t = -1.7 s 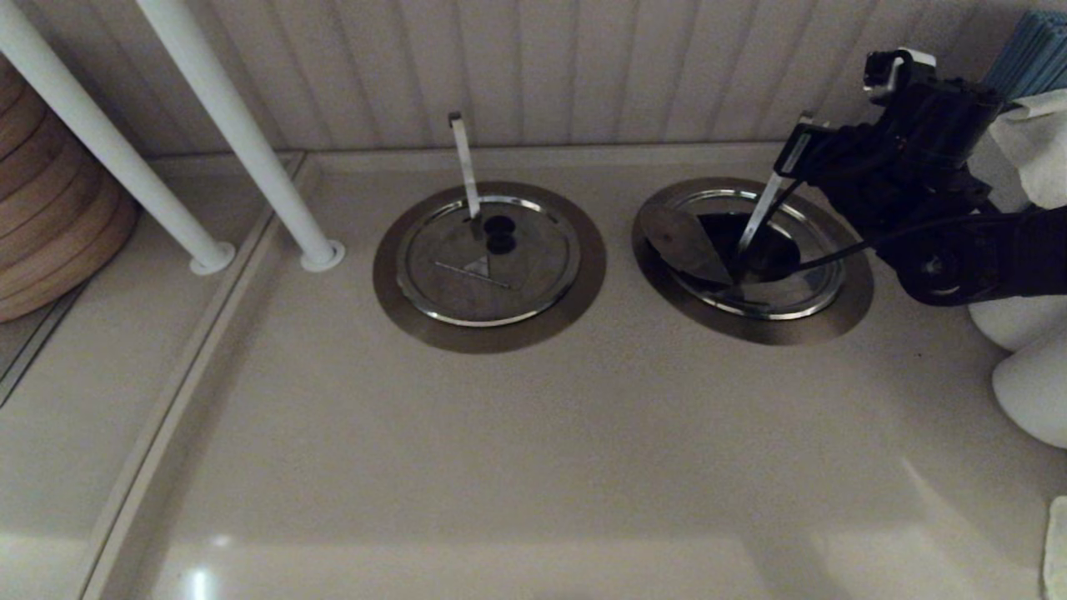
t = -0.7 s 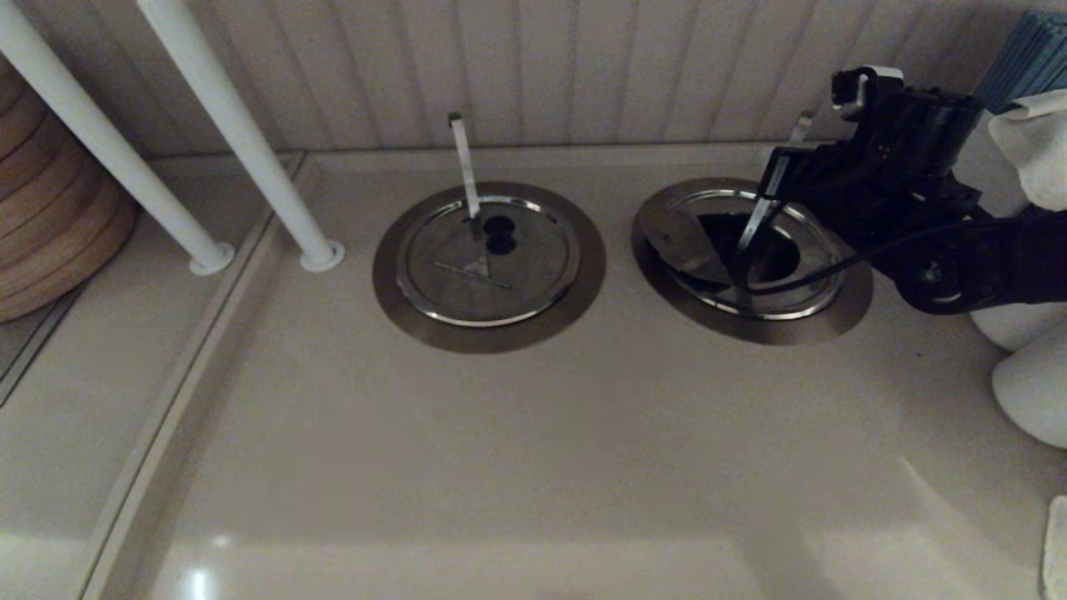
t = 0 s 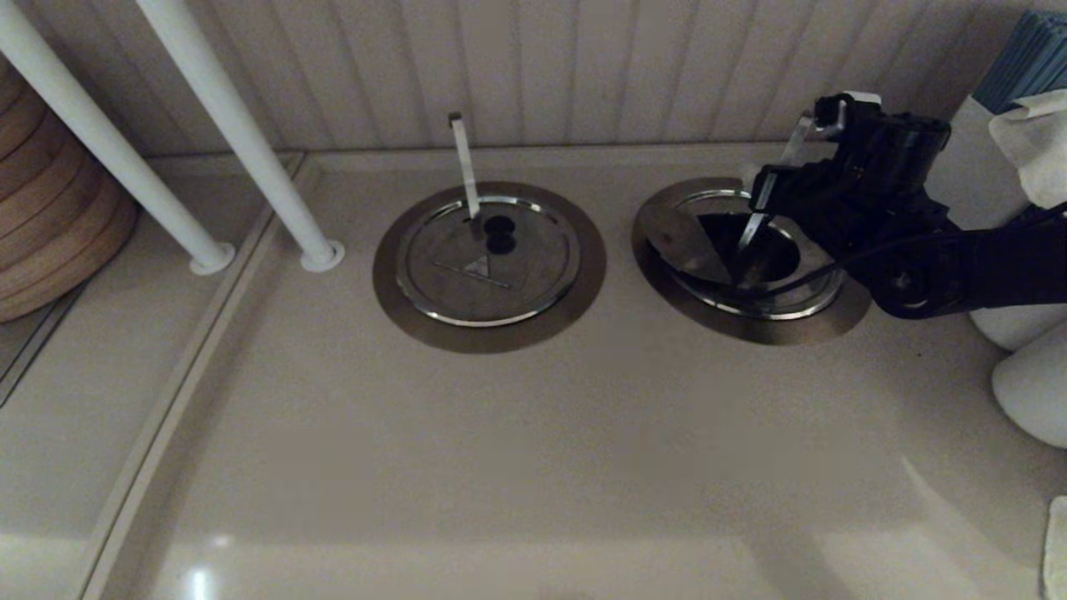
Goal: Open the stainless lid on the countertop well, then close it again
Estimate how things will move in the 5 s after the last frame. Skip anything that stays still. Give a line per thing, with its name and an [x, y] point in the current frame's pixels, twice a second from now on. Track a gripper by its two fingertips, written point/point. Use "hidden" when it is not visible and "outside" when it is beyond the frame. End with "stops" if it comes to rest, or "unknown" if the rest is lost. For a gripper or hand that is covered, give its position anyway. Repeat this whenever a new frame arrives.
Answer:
robot's right gripper: [747, 166]/[803, 172] [748, 174]/[801, 183] [786, 156]/[850, 165] [780, 149]/[839, 157] [774, 175]/[825, 184] [758, 186]/[807, 196] [770, 182]/[796, 188] [775, 184]/[777, 185] [786, 162]/[787, 163] [793, 146]/[795, 146] [774, 158]/[776, 158]

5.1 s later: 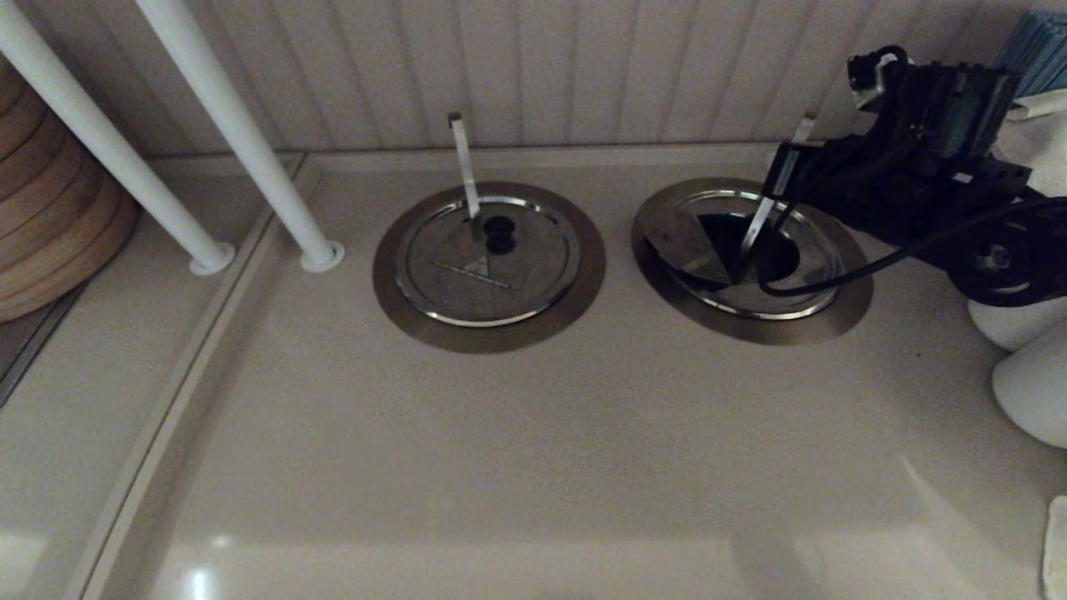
stainless ladle: [767, 198] [768, 198] [768, 198] [769, 198] [769, 198] [769, 198] [773, 199] [780, 199] [787, 200] [794, 190] [802, 181]
robot's right gripper: [774, 158]/[775, 158] [772, 168]/[776, 169] [747, 174]/[794, 178] [740, 173]/[802, 177] [753, 171]/[819, 177] [746, 175]/[811, 183] [750, 180]/[793, 185] [775, 174]/[777, 174] [779, 170]/[782, 171] [786, 150]/[788, 151] [797, 133]/[800, 134]

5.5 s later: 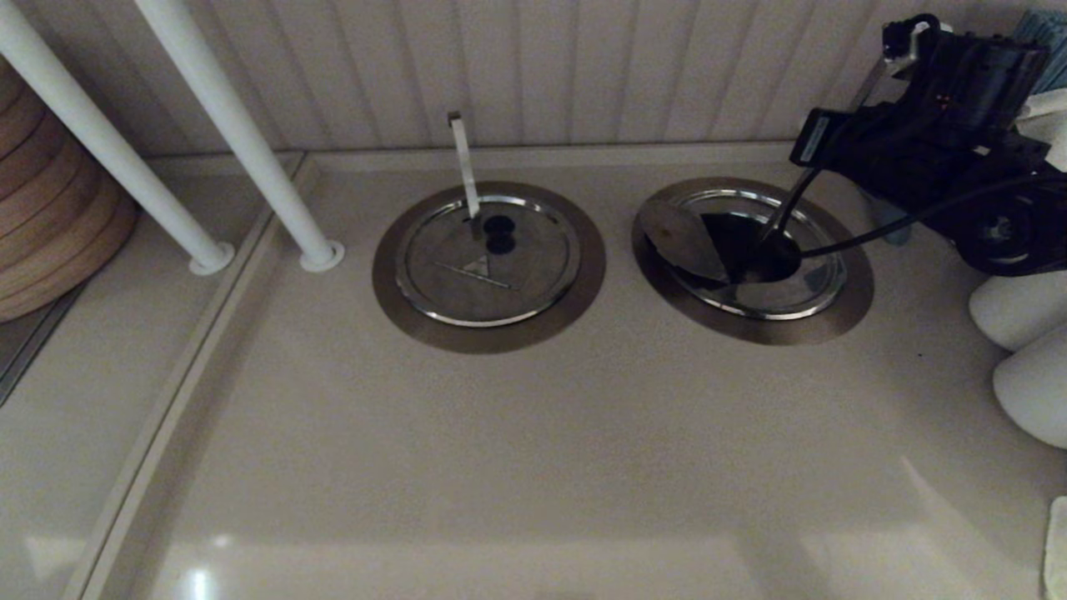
stainless ladle: [809, 172] [816, 173] [814, 180] [810, 188] [799, 177] [800, 183] [804, 191] [796, 193] stops
robot's right gripper: [806, 122]/[809, 122] [793, 133]/[797, 133] [801, 152]/[803, 152] [802, 154]/[805, 154] [791, 142]/[793, 142] [778, 162]/[780, 162] [800, 177]/[803, 177] [780, 164]/[782, 164] [772, 172]/[774, 172] [792, 198]/[794, 198] [791, 182]/[793, 181]

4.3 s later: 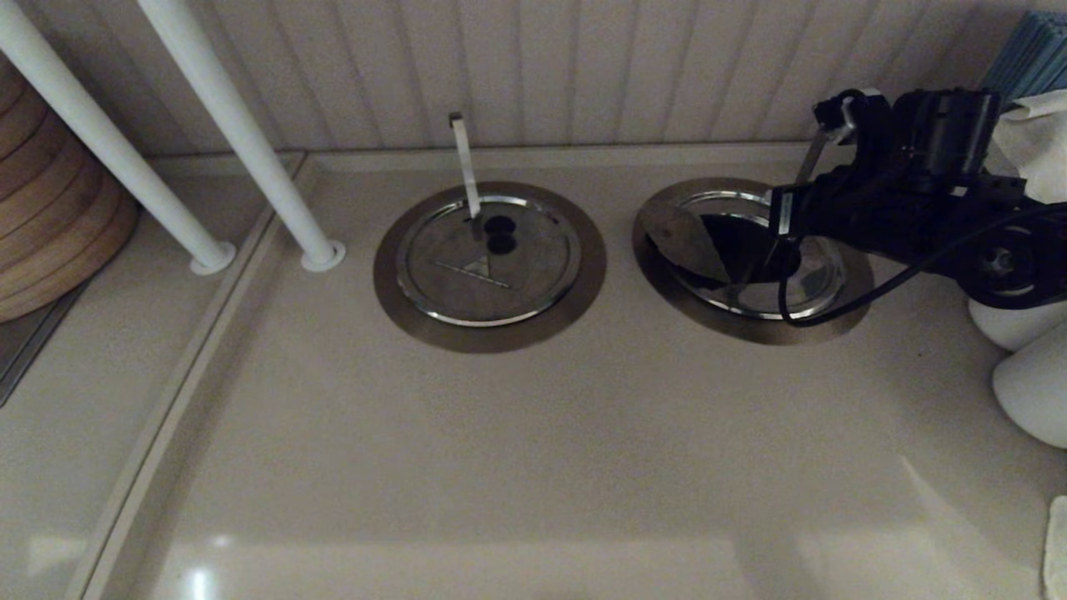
stainless ladle: [794, 202] [791, 199] [789, 197] [793, 195] [802, 203] [802, 198] [810, 195] [807, 192] [807, 190] [815, 202] [820, 208]
robot's right gripper: [777, 193]/[779, 192] [799, 195]/[801, 195] [778, 181]/[780, 181] [776, 184]/[777, 184] [790, 203]/[791, 203] [794, 187]/[796, 187] [799, 185]/[801, 185] [798, 179]/[799, 179] [799, 171]/[801, 171] [778, 168]/[825, 169] [766, 161]/[832, 165]

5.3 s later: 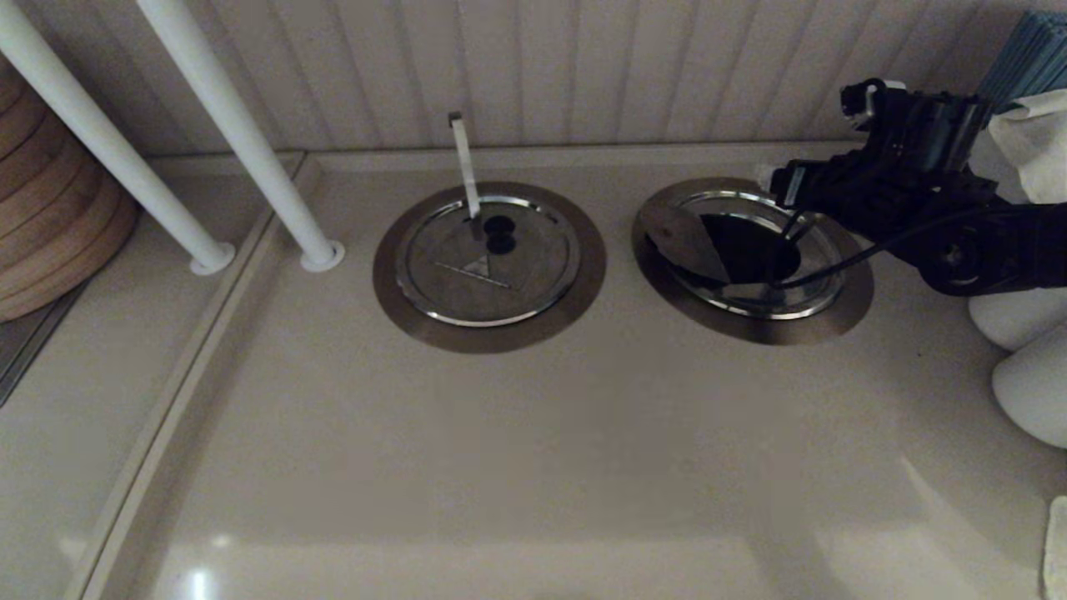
robot's right gripper: [760, 167]/[829, 171] [764, 168]/[843, 172] [771, 166]/[858, 168] [765, 153]/[844, 157] [735, 159]/[808, 163] [745, 167]/[823, 167] [752, 169]/[833, 162] [761, 174]/[845, 159] [773, 170]/[862, 153] [771, 170]/[863, 154] [763, 173]/[846, 165]

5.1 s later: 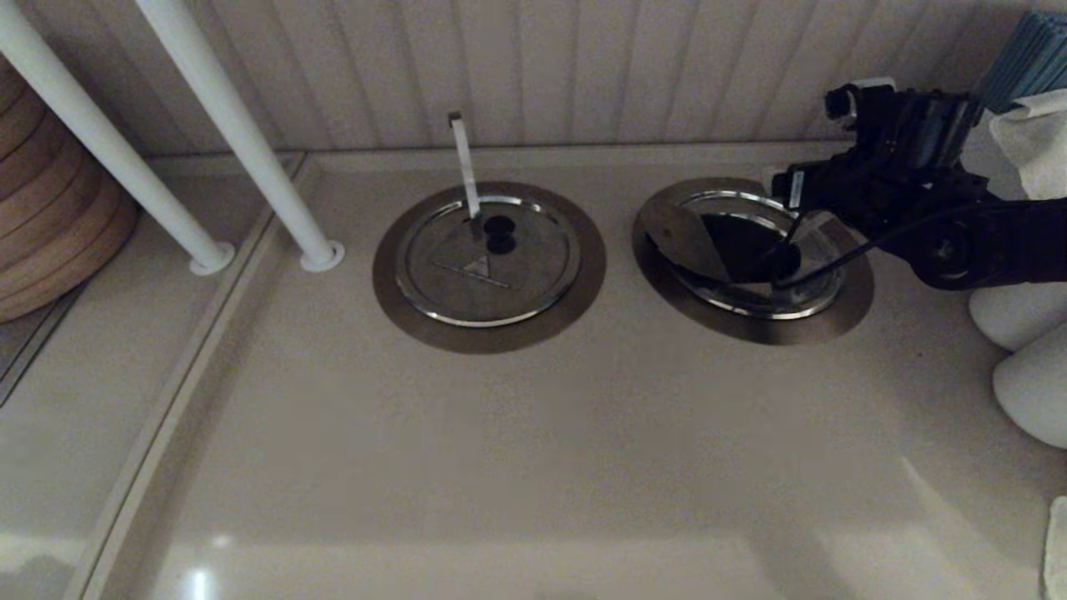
robot's right gripper: [767, 171]/[851, 163] [763, 147]/[843, 153] [713, 157]/[787, 166] [642, 238]/[719, 214] [617, 266]/[703, 217] [623, 263]/[705, 219] [635, 257]/[715, 216] [639, 256]/[718, 216] [645, 257]/[723, 216] [651, 252]/[730, 213] [657, 246]/[736, 207]

